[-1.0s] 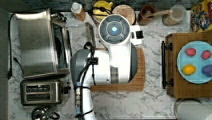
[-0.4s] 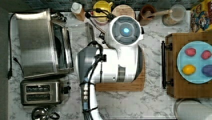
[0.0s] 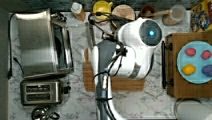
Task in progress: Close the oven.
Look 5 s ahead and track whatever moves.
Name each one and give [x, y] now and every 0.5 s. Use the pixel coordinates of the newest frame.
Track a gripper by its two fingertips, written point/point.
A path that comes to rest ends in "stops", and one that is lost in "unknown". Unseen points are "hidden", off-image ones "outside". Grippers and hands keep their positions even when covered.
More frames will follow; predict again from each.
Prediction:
glass oven door with metal handle: [82, 47] [82, 47] [82, 47] [82, 47] [82, 47] [82, 47] [82, 47] [82, 47] [80, 47] [75, 46] [67, 46]
gripper: [113, 40]/[110, 39] [111, 42]/[108, 42] [100, 44]/[98, 44] [101, 47]/[99, 47] [101, 48]/[99, 48] [97, 48]/[95, 47] [97, 48]/[95, 48] [97, 48]/[95, 48] [93, 47]/[91, 47] [86, 45]/[83, 45] [68, 40]/[65, 41]

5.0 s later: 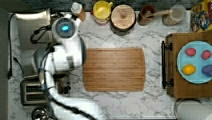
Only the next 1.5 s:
glass oven door with metal handle: [67, 46] [61, 48] stops
gripper: [68, 40]/[65, 41] [46, 47]/[43, 48] [49, 45]/[46, 46] [61, 37]/[58, 38]

